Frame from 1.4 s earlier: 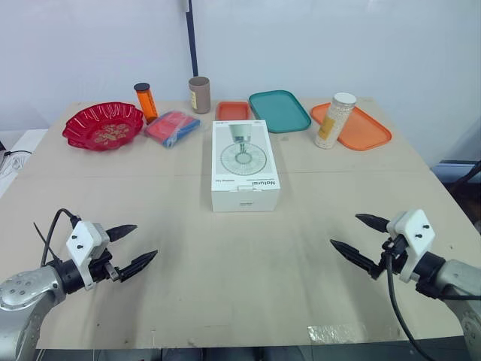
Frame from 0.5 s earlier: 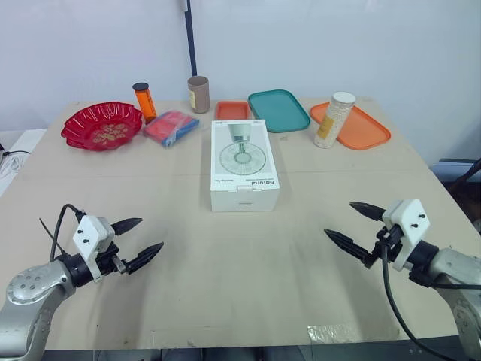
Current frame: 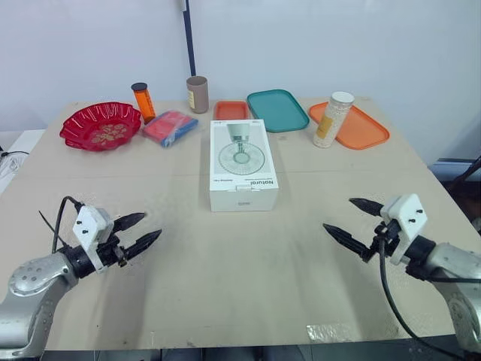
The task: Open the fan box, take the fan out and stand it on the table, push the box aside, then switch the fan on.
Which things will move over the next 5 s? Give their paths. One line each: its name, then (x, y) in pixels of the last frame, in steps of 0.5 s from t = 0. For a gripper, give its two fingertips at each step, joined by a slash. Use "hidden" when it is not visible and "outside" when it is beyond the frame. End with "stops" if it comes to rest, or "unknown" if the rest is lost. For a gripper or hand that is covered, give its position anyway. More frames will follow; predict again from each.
left gripper: (146, 214)/(162, 230) (176, 197)/(187, 208) (205, 180)/(211, 186) (235, 162)/(236, 164) (232, 162)/(233, 163) (233, 165)/(234, 166) (234, 165)/(234, 167) (235, 167)/(236, 169) (238, 170)/(238, 172) stops
right gripper: (349, 199)/(322, 223) (344, 197)/(317, 222) (339, 195)/(312, 220) (334, 193)/(307, 218) (313, 176)/(287, 205) (282, 164)/(261, 195) (267, 159)/(247, 189) (260, 160)/(241, 189) (257, 156)/(237, 185) (259, 151)/(238, 180) (265, 161)/(246, 192)

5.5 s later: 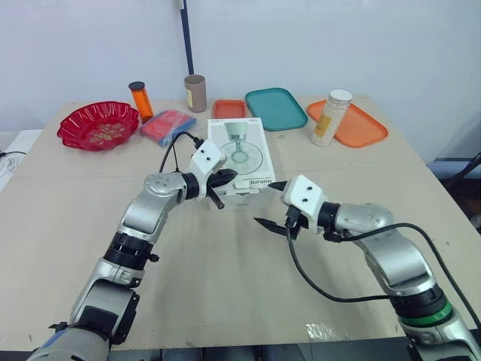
left gripper: (238, 172)/(238, 174) (236, 173)/(236, 174) (235, 173)/(235, 174) (233, 172)/(233, 174) (228, 169)/(228, 171) (214, 158)/(215, 161) (201, 156)/(201, 158) (198, 161)/(198, 163) (208, 155)/(208, 158) (221, 161)/(222, 163) (226, 165)/(227, 166)
right gripper: (267, 185)/(253, 218) (266, 203)/(256, 238) (272, 210)/(261, 243) (280, 200)/(264, 226) (272, 198)/(254, 223) (273, 203)/(255, 230) (272, 201)/(253, 228) (261, 177)/(243, 202) (256, 169)/(236, 190) (256, 166)/(235, 185) (252, 190)/(237, 207)

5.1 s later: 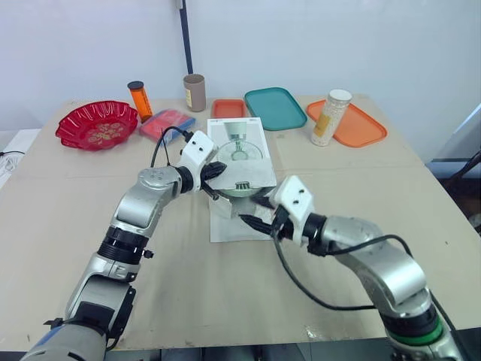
white fan box: (240, 168) (240, 168) (241, 167) (241, 167) (239, 167) (234, 167) (234, 167) (234, 167) (231, 167) (229, 167) (227, 167)
mint green fan: (240, 175) (240, 175) (242, 174) (242, 174) (240, 174) (234, 174) (234, 174) (234, 174) (231, 174) (229, 174) (227, 174)
left gripper: (226, 165)/(227, 166) (225, 165)/(225, 168) (225, 166)/(225, 168) (225, 166)/(225, 168) (222, 166)/(223, 168) (219, 165)/(220, 167) (221, 165)/(222, 167) (219, 162)/(219, 164) (221, 175)/(221, 177) (223, 188)/(224, 191) (218, 195)/(219, 198)
right gripper: (250, 199)/(238, 215) (240, 205)/(234, 209) (263, 201)/(257, 205) (284, 201)/(278, 207) (284, 182)/(278, 187) (272, 183)/(267, 187) (279, 175)/(274, 178) (255, 163)/(252, 165) (250, 162)/(247, 164) (246, 160)/(243, 163) (243, 160)/(240, 162)

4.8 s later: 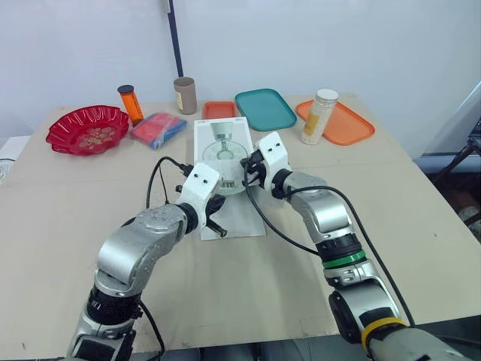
left gripper: (224, 196)/(225, 199) (209, 194)/(210, 196) (193, 192)/(195, 194) (186, 184)/(188, 186) (194, 176)/(196, 178) (184, 171)/(185, 174) (172, 190)/(172, 192) (167, 209)/(167, 211) (170, 223)/(170, 225) (167, 234)/(179, 236) (179, 227)/(196, 232)
right gripper: (243, 159)/(240, 162) (243, 160)/(240, 162) (242, 161)/(239, 163) (241, 162)/(239, 164) (242, 162)/(240, 165) (240, 163)/(238, 165) (237, 163)/(234, 165) stops

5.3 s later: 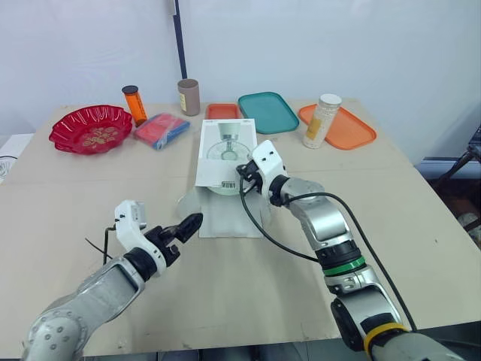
left gripper: (201, 214)/(199, 223) (214, 203)/(211, 212) (223, 190)/(219, 201) (225, 184)/(222, 196) (229, 184)/(225, 194) (230, 183)/(227, 193) (229, 183)/(228, 191) (234, 184)/(231, 191) (231, 183)/(229, 190) (228, 186)/(226, 193) (224, 196)/(222, 202)

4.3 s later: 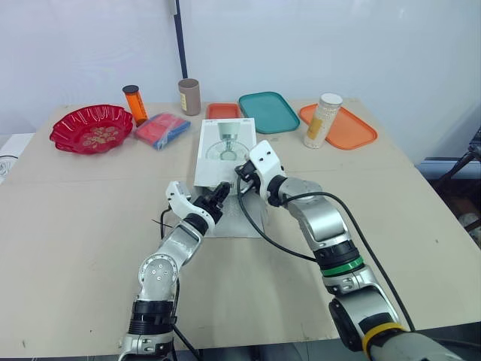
mint green fan: (228, 172) (226, 178) (225, 184) (225, 186) (225, 186) (225, 186) (225, 186) (225, 185) (224, 190) (218, 204) (203, 222)
left gripper: (229, 183)/(228, 189) (225, 192)/(223, 198) (221, 202)/(219, 208) (210, 213)/(208, 221) (207, 208)/(204, 217) (213, 196)/(210, 207) (214, 193)/(211, 204) (214, 191)/(212, 202) (212, 195)/(211, 206) (205, 213)/(203, 223) (189, 235)/(187, 245)

